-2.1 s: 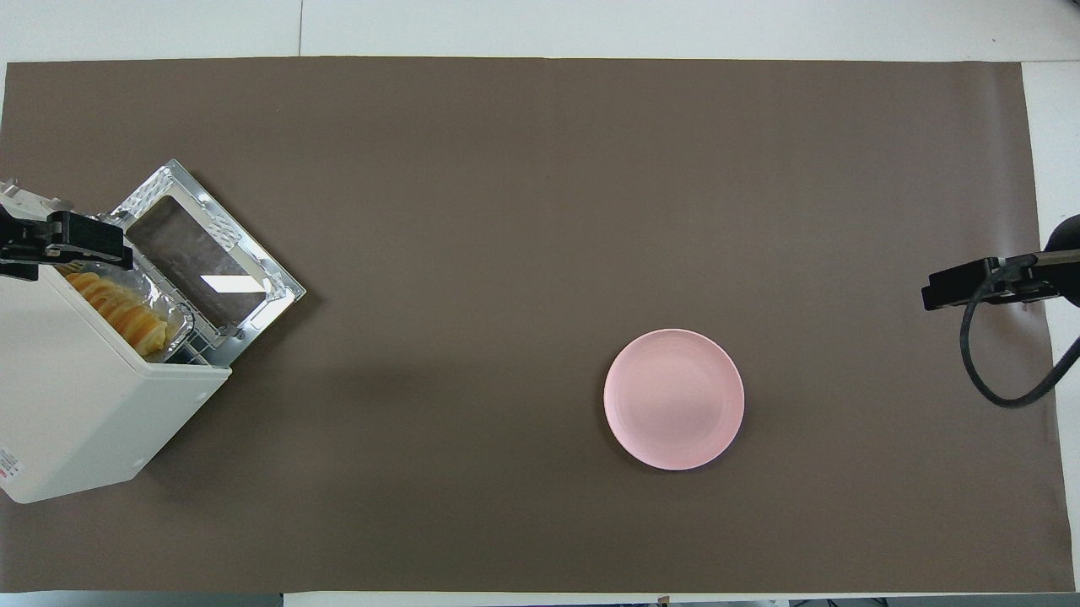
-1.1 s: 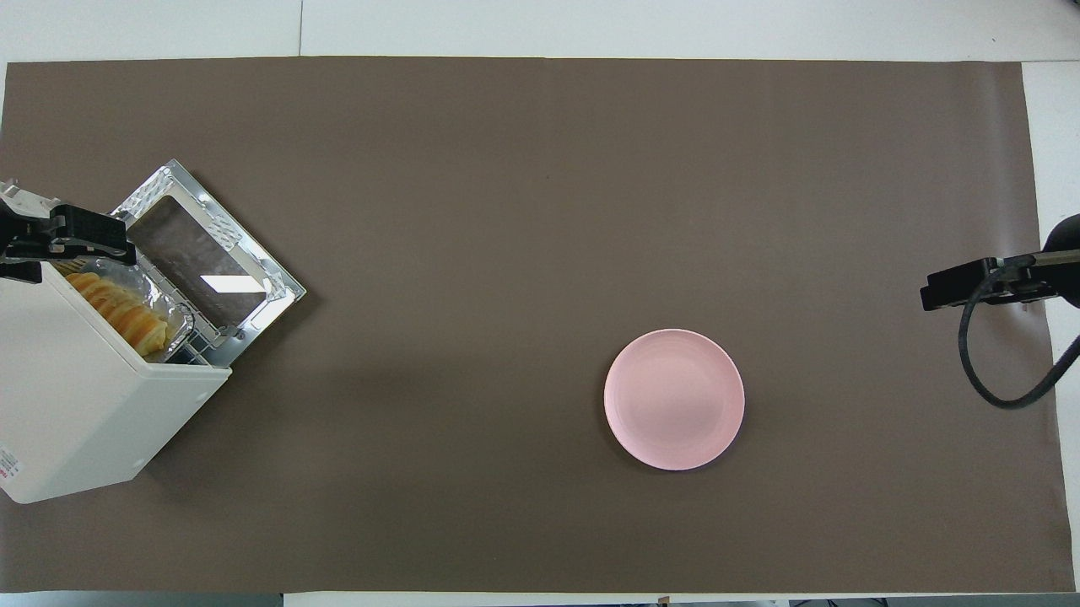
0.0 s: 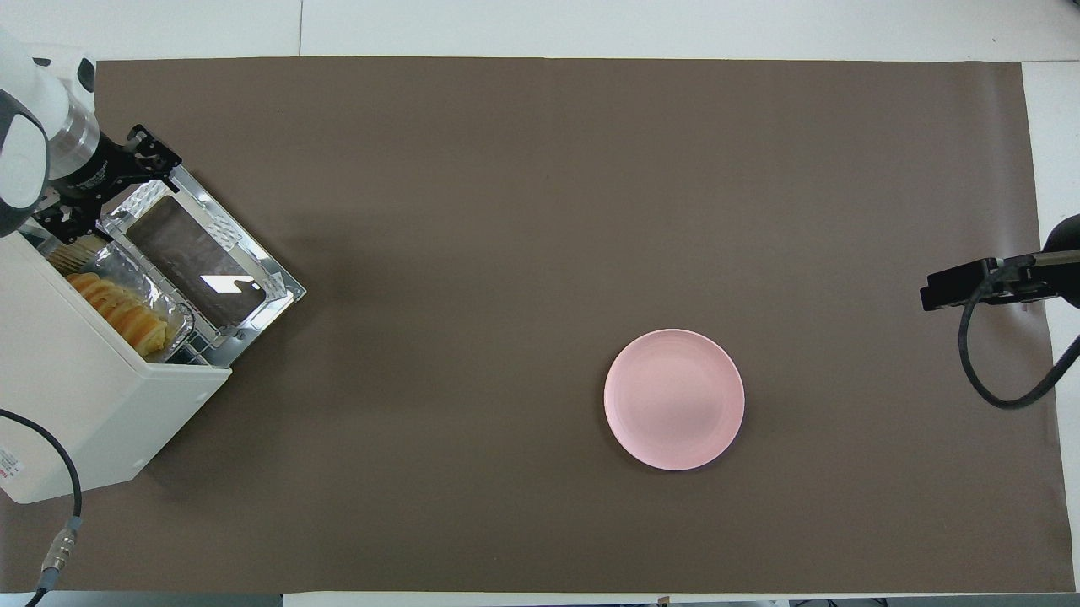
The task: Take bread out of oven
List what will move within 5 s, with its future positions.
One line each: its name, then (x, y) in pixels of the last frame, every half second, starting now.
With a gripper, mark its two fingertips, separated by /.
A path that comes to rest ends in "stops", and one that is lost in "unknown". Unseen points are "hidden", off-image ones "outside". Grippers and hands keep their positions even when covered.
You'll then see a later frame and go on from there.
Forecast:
foil tray: (115, 297) (115, 297) (120, 295) (145, 284) (203, 255) (415, 256) (479, 293) (490, 305) stops
golden bread loaf: (118, 312) (118, 312) (123, 310) (145, 294) (186, 256) hidden hidden hidden (483, 310) stops
robot's left gripper: (168, 188)/(107, 233) (190, 224)/(136, 268) (194, 233)/(149, 271) (176, 265)/(175, 266) (267, 194)/(266, 194) (471, 250)/(470, 250) (527, 295)/(526, 295) (539, 300)/(528, 301) (452, 199)/(386, 228) (191, 204)/(107, 237) (96, 281)/(0, 306)
robot's right gripper: (1023, 291)/(930, 298) (1023, 291)/(930, 298) (1023, 291)/(930, 298) (1022, 291)/(930, 298) (1022, 291)/(930, 298) (1023, 291)/(930, 298) (1024, 291)/(931, 298) (1023, 293)/(930, 300) (1012, 298)/(920, 307) (875, 284)/(790, 300) (695, 282)/(622, 291)

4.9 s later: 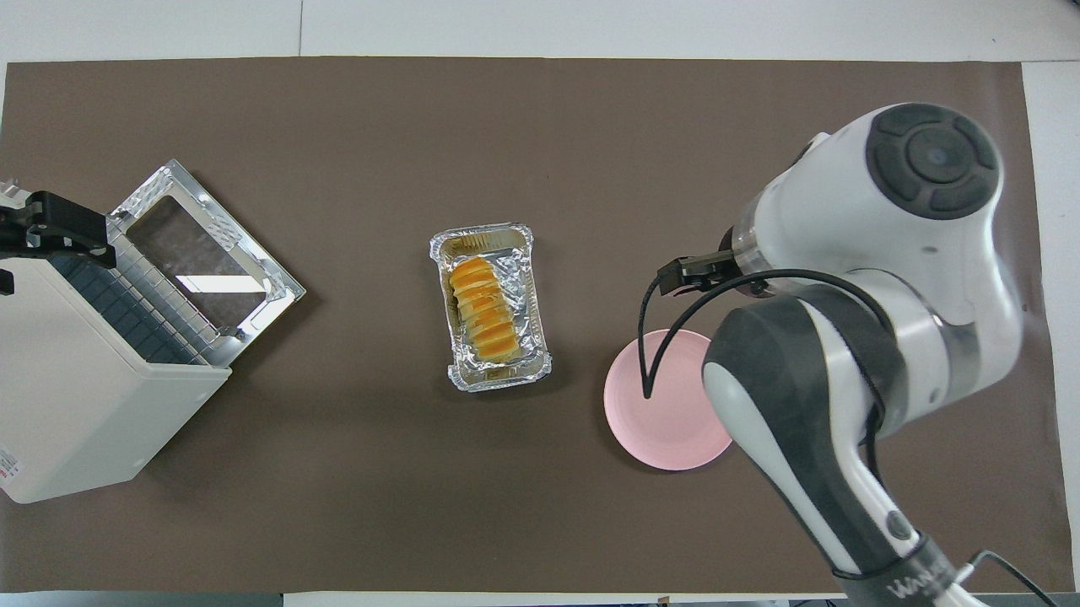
foil tray: (491, 307) (491, 307) (491, 307) (492, 307) (513, 290) (570, 243) (686, 218) (717, 223) stops
golden bread loaf: (483, 310) (483, 310) (483, 310) (484, 309) (505, 292) (563, 248) (671, 226) (702, 229) stops
robot's left gripper: (98, 265)/(3, 291) (88, 299)/outside stops
robot's right gripper: (730, 277)/(656, 288) (585, 291)/(522, 297) (575, 275)/(516, 280) (548, 275)/(531, 276) (542, 275)/(541, 276) (628, 215)/(626, 215) (733, 190)/(732, 190) (754, 207)/(752, 207) (785, 212)/(738, 214) (771, 211)/(709, 215) (736, 224)/(677, 227)

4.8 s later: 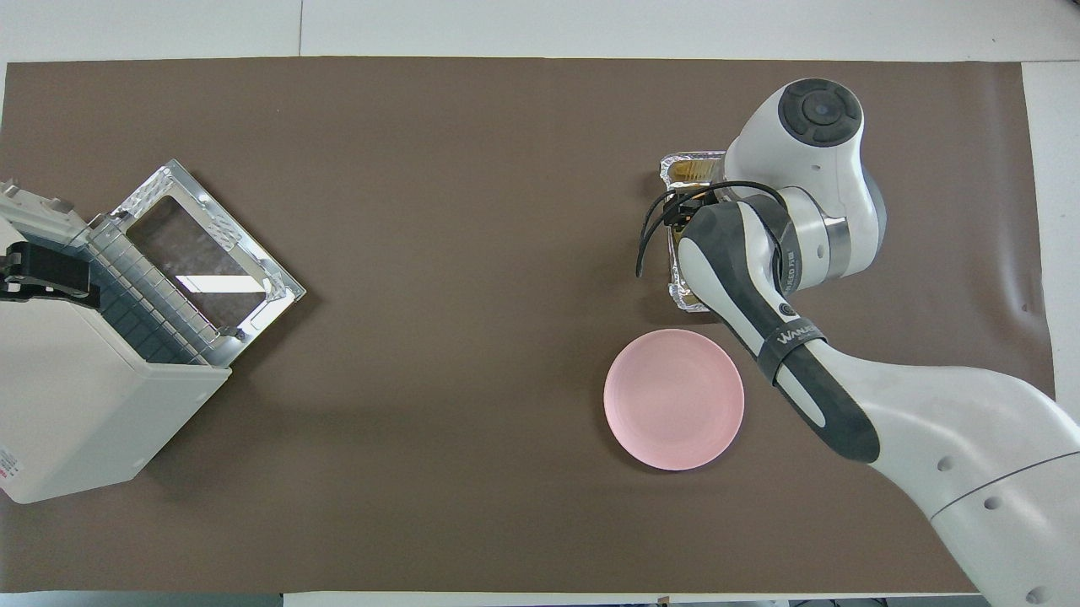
golden bread loaf: (700, 234) (700, 234) (706, 234) (717, 230) (727, 237) (718, 290) (697, 355) (679, 402) stops
robot's right gripper: (743, 223)/(682, 225) (738, 227)/(679, 229) (717, 230)/(689, 231) (724, 221)/(711, 221) (736, 231)/(722, 232) (717, 325)/(702, 324) (699, 389)/(685, 388) (685, 398)/(672, 397) (696, 400)/(657, 398) (715, 377)/(648, 372) (884, 274)/(802, 282)

